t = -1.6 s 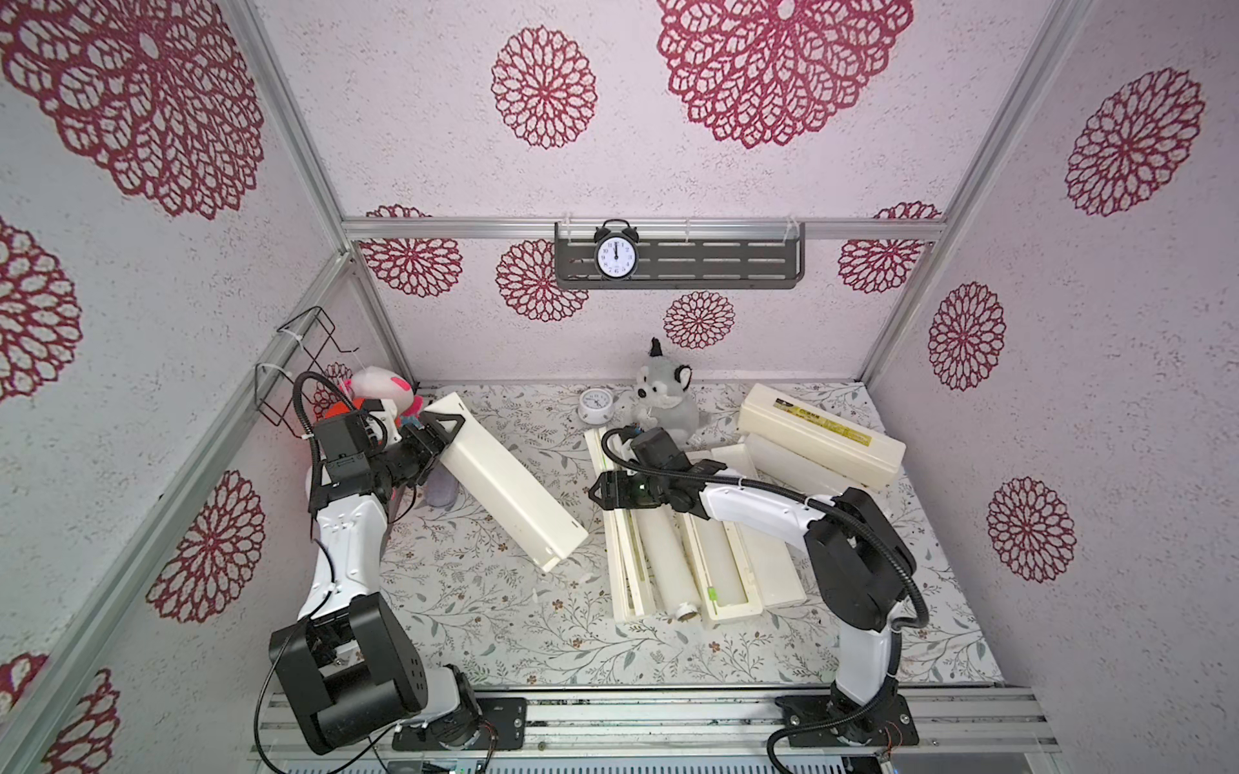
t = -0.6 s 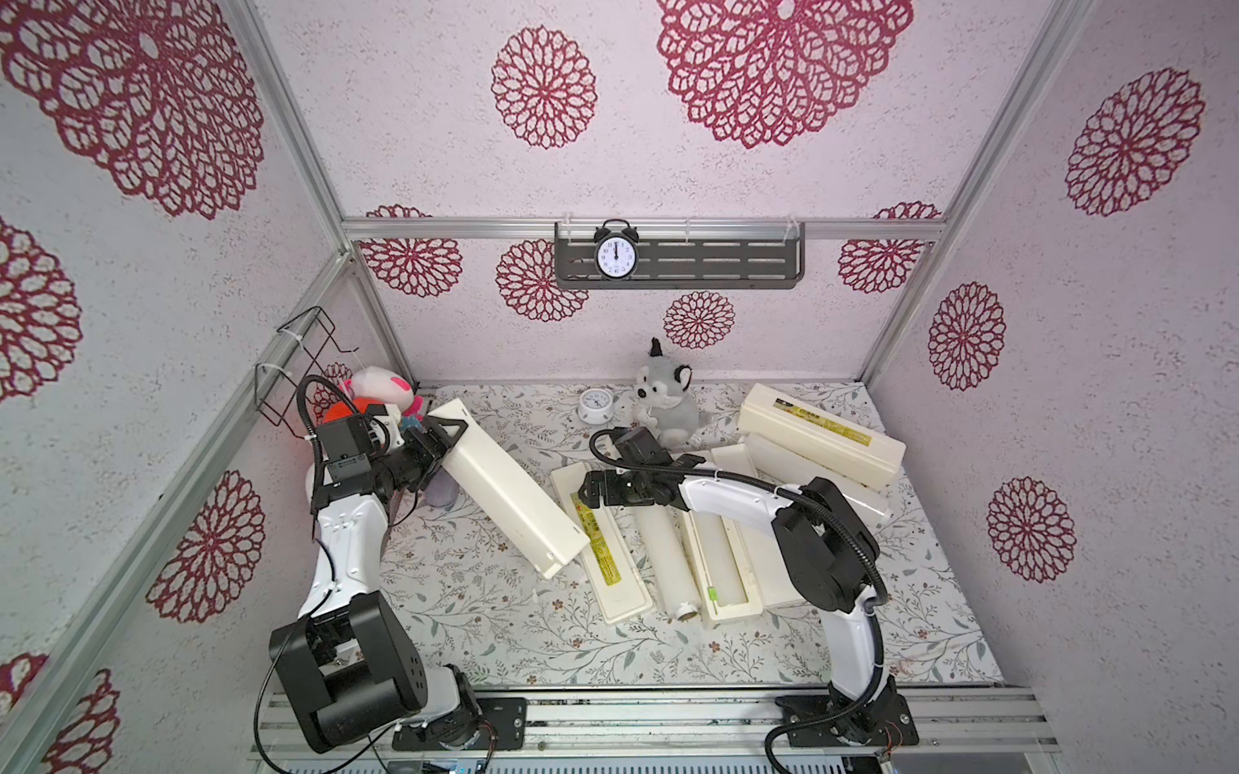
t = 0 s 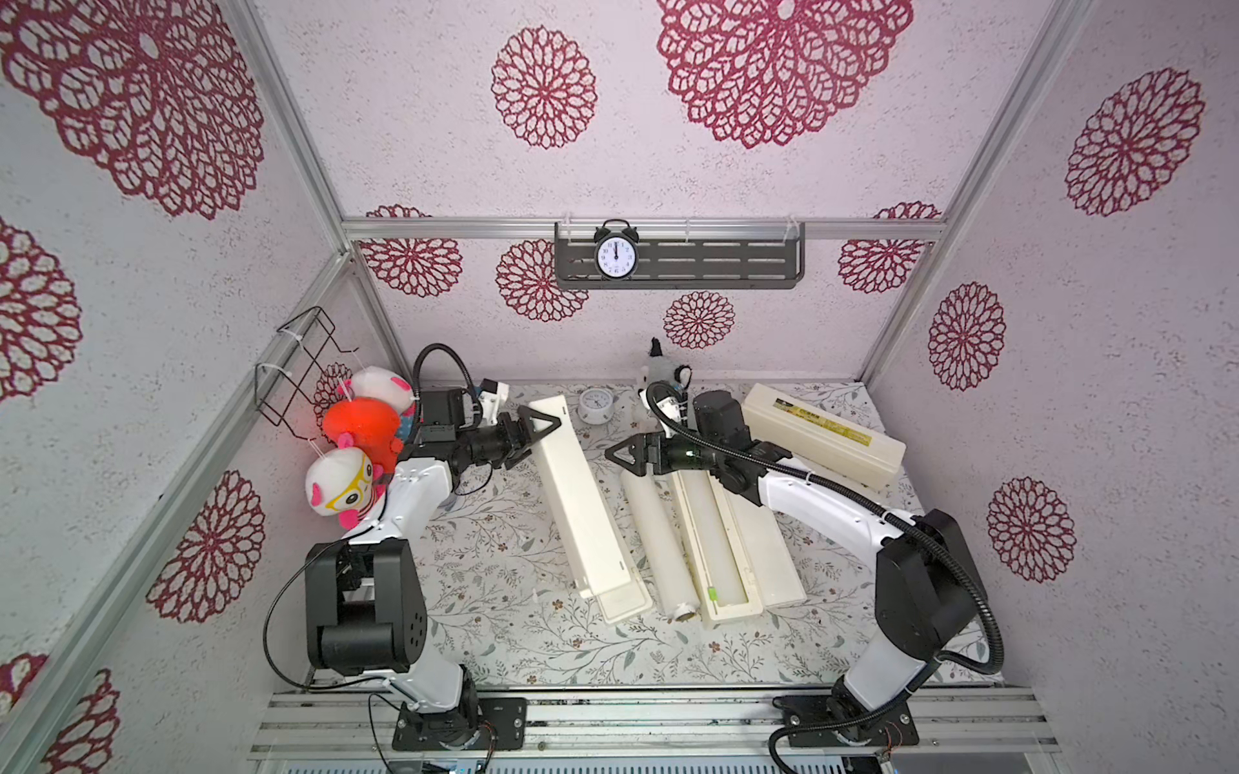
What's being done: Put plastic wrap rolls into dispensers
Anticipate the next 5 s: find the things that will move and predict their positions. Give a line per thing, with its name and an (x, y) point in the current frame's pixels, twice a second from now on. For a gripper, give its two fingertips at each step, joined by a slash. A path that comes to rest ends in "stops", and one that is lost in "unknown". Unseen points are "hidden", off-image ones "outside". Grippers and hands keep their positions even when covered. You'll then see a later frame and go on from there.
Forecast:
cream dispenser base tray: (579, 495) (589, 491) (600, 486) (606, 470) (604, 484) (573, 490) (544, 515) stops
robot's left gripper: (539, 443)/(556, 423) (574, 429)/(584, 410) (586, 426)/(594, 405) (565, 411)/(563, 387) (519, 398)/(520, 371) (473, 428)/(490, 397) (456, 470)/(473, 433) (455, 472)/(473, 436) (482, 482)/(508, 448) (494, 492)/(526, 463) (500, 510)/(534, 486)
robot's right gripper: (608, 452)/(630, 449) (591, 473)/(598, 473) (591, 476)/(591, 476) (594, 466)/(594, 466) (590, 478)/(590, 479) (553, 480)/(554, 481) (522, 510)/(523, 510) (518, 495)/(540, 501) (555, 457)/(581, 459) (623, 498)/(654, 492) (637, 528)/(670, 519)

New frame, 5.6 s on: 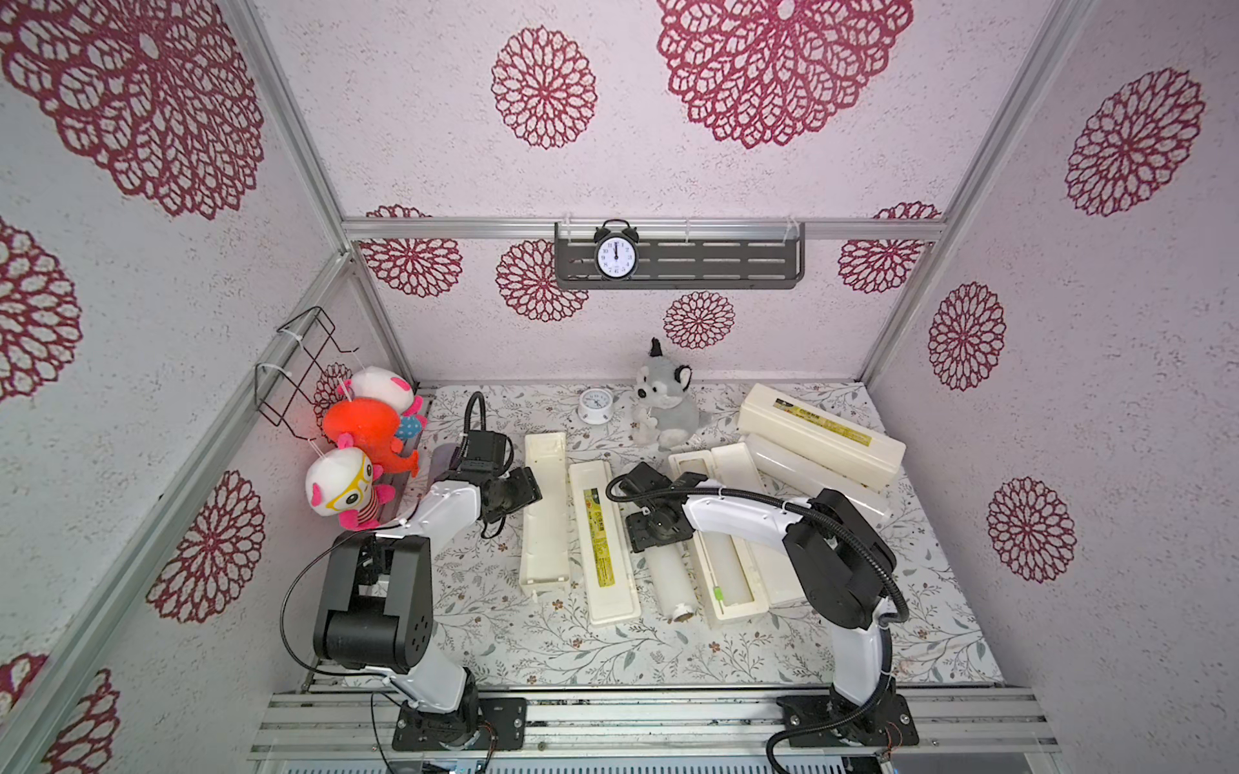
cream dispenser base tray: (546, 511) (546, 511) (559, 512) (577, 518) (589, 526) (589, 526) (589, 526) (595, 527) (604, 528) stops
cream dispenser lid with yellow label: (604, 542) (604, 542) (612, 541) (626, 541) (637, 542) (637, 542) (637, 542) (643, 541) (650, 540) stops
white plastic wrap roll: (660, 542) (660, 542) (668, 532) (671, 518) (661, 509) (628, 496) (595, 502) (598, 513) (604, 519) (605, 524) (606, 530)
robot's left gripper: (509, 505)/(538, 490) (517, 506)/(531, 501) (536, 509)/(539, 508) (563, 514)/(566, 514) (558, 516)/(571, 514) (527, 512)/(538, 507) (546, 542)/(554, 538) (567, 552)/(574, 548) (562, 556)/(569, 552) stops
robot's right gripper: (637, 539)/(669, 531) (640, 539)/(670, 533) (646, 527)/(677, 524) (650, 518)/(681, 515) (643, 507)/(674, 505) (598, 477)/(626, 483) (570, 496)/(598, 503) (583, 501)/(612, 505) (579, 507)/(609, 508) (577, 518)/(607, 520) (579, 523)/(610, 523)

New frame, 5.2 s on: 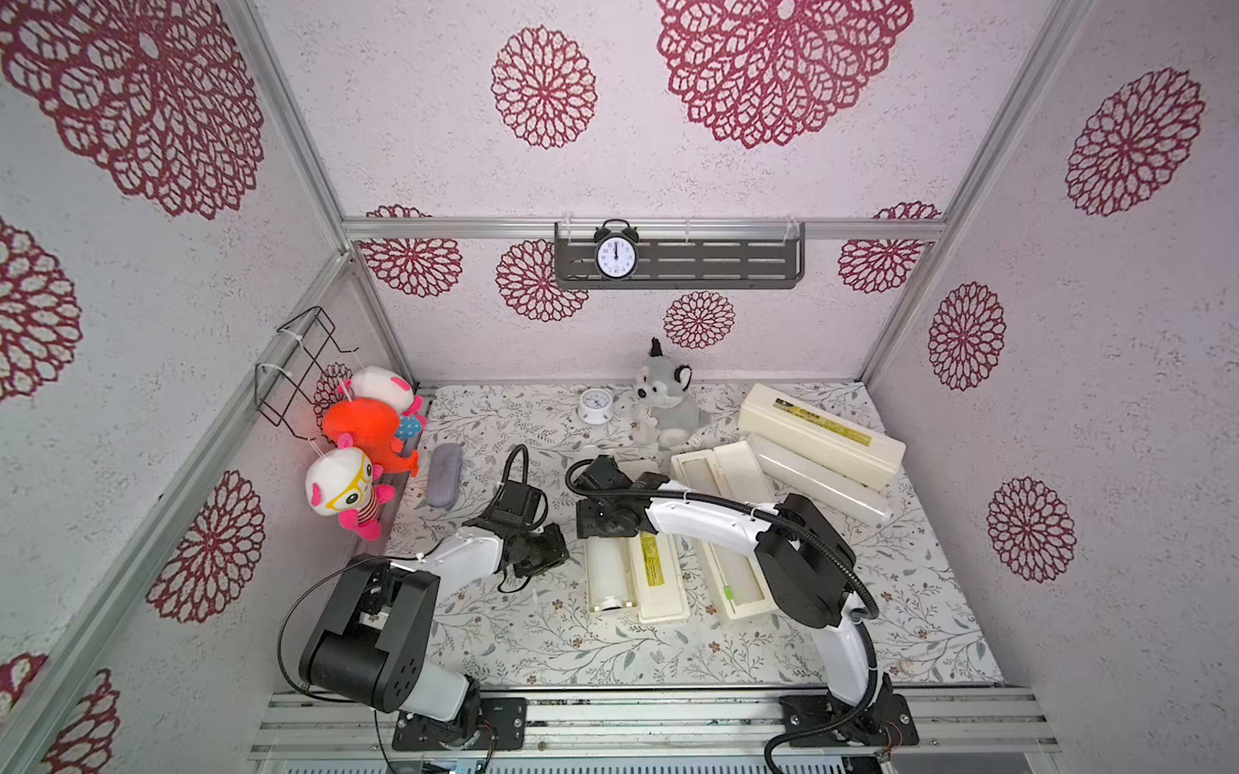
cream dispenser lid with yellow label: (654, 538) (654, 538) (656, 538) (656, 538) (656, 538) (652, 534) (652, 526) (646, 518) (632, 523) (624, 525) (621, 525)
robot's left gripper: (560, 559)/(568, 555) (561, 552)/(569, 548) (564, 532)/(573, 528) (562, 528)/(571, 524) (560, 522)/(569, 517) (560, 522)/(569, 518) (566, 555)/(574, 550) (588, 552)/(596, 547) (552, 533)/(560, 527) (557, 528)/(564, 523) (559, 525)/(566, 520)
robot's right gripper: (580, 524)/(611, 523) (577, 514)/(616, 512) (614, 489)/(656, 486) (628, 511)/(669, 508) (626, 520)/(671, 516) (626, 521)/(665, 518) (621, 497)/(662, 495) (616, 494)/(657, 489) (600, 499)/(639, 493) (590, 506)/(630, 499) (589, 504)/(629, 498)

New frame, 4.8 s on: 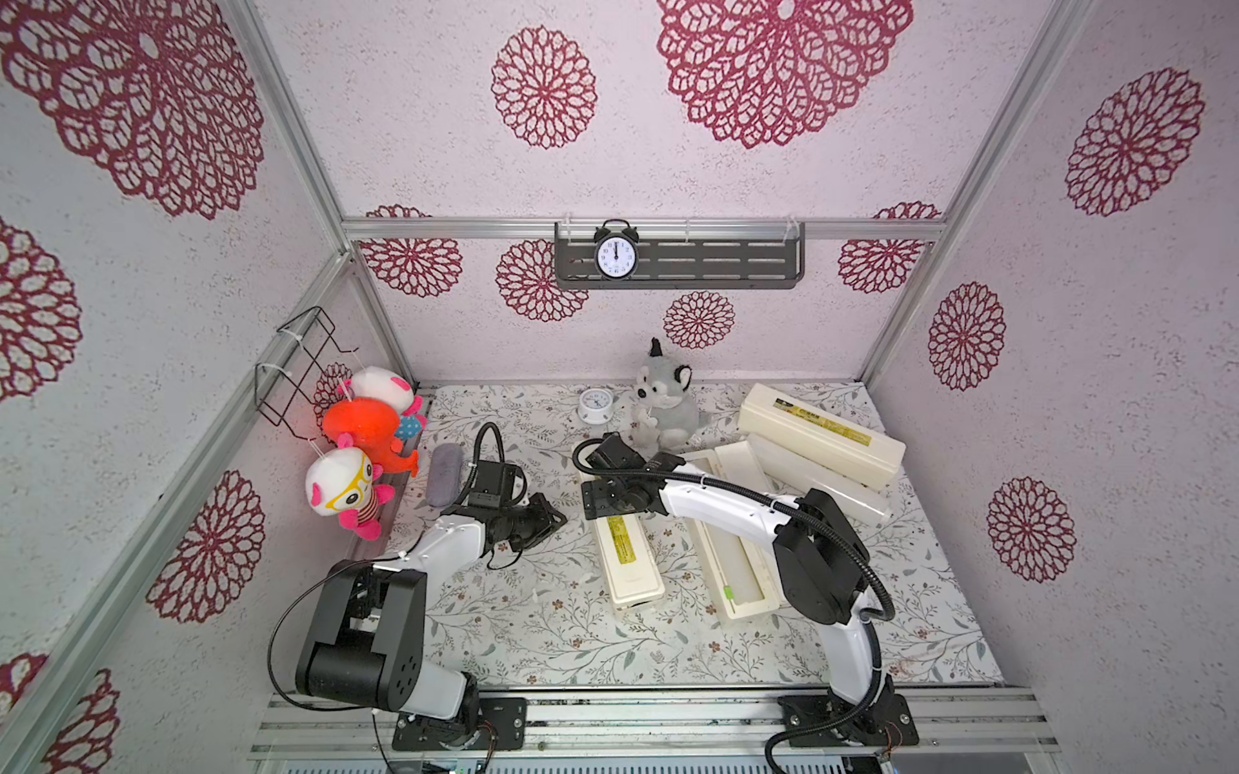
robot's left gripper: (559, 526)/(566, 521) (561, 518)/(568, 513) (562, 517)/(568, 511) (562, 517)/(568, 511) (562, 513)/(572, 505) (574, 489)/(589, 472) (583, 491)/(596, 476) (585, 495)/(598, 480) (585, 495)/(598, 481) (589, 504)/(604, 490) (609, 551)/(624, 537)
robot's right gripper: (588, 502)/(628, 497) (589, 503)/(630, 497) (590, 507)/(631, 497) (589, 507)/(629, 499) (589, 505)/(629, 497) (589, 506)/(629, 497) (589, 510)/(634, 501) (596, 519)/(642, 508) (612, 530)/(658, 520) (614, 545)/(650, 543) (617, 546)/(650, 547)

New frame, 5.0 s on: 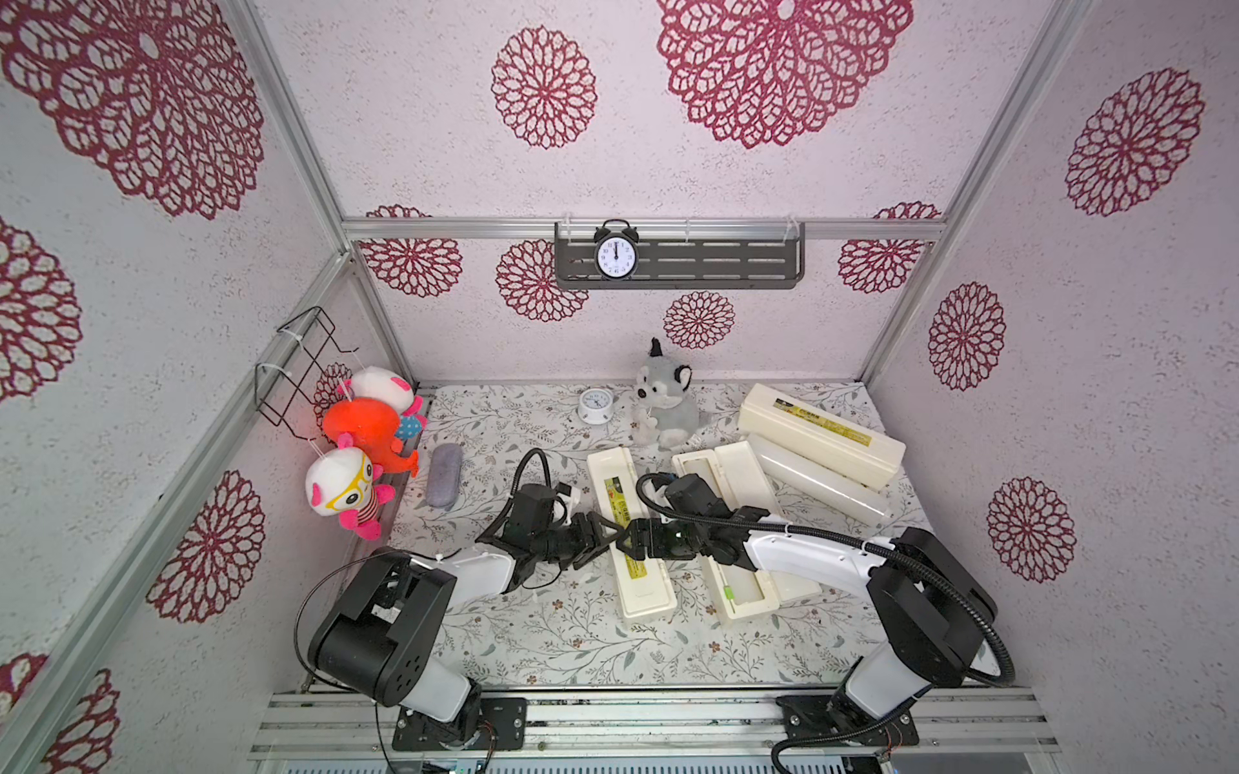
cream dispenser base tray: (631, 536) (635, 548) (645, 557) (637, 555) (629, 553) (628, 552) (627, 551) (625, 552) (623, 553) stops
cream dispenser lid with yellow label: (631, 532) (635, 544) (645, 555) (637, 553) (629, 551) (628, 550) (627, 550) (625, 550) (623, 551) stops
robot's left gripper: (609, 551)/(624, 537) (612, 575)/(629, 558) (619, 583)/(636, 568) (615, 581)/(633, 566) (596, 593)/(616, 573) (602, 619)/(621, 594) (607, 614)/(626, 592) (609, 614)/(628, 591) (615, 614)/(630, 592) (608, 609)/(626, 586) (589, 549)/(609, 529)
robot's right gripper: (617, 546)/(650, 547) (622, 566)/(656, 568) (638, 576)/(674, 578) (639, 587)/(670, 589) (623, 572)/(649, 576) (620, 571)/(645, 575) (632, 590)/(664, 596) (629, 600)/(652, 607) (629, 582)/(650, 590) (625, 578)/(650, 585) (621, 541)/(646, 545)

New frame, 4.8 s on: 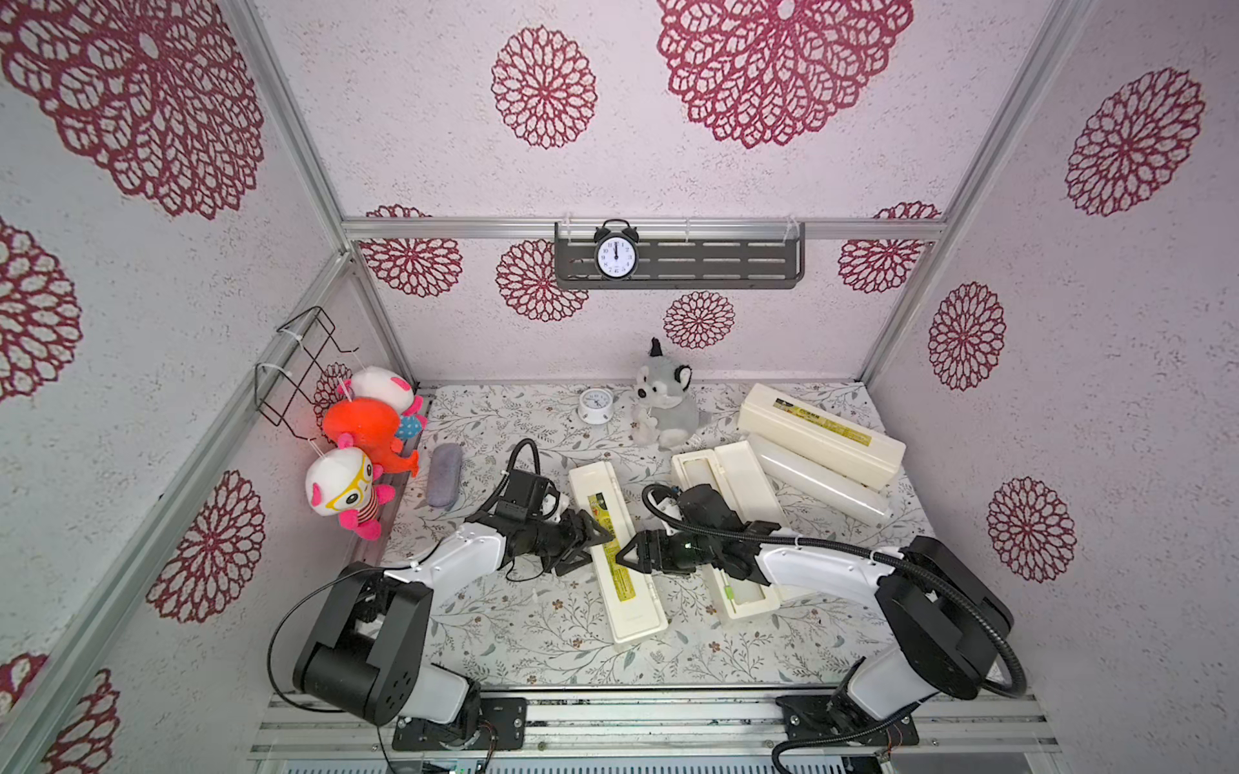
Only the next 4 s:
cream dispenser base tray: (618, 553) (616, 534) (614, 529) stops
cream dispenser lid with yellow label: (618, 551) (616, 532) (614, 525) stops
robot's left gripper: (592, 559)/(611, 539) (583, 519)/(601, 500) (571, 500)/(591, 476) (576, 481)/(591, 461) (578, 480)/(593, 459) (574, 485)/(589, 462) (550, 480)/(564, 456) (553, 499)/(565, 475) (571, 506)/(583, 482)
robot's right gripper: (618, 559)/(644, 562) (610, 510)/(633, 514) (601, 479)/(623, 487) (602, 464)/(616, 471) (607, 464)/(617, 472) (599, 478)/(626, 482) (589, 500)/(631, 491) (585, 507)/(628, 496) (583, 501)/(622, 500)

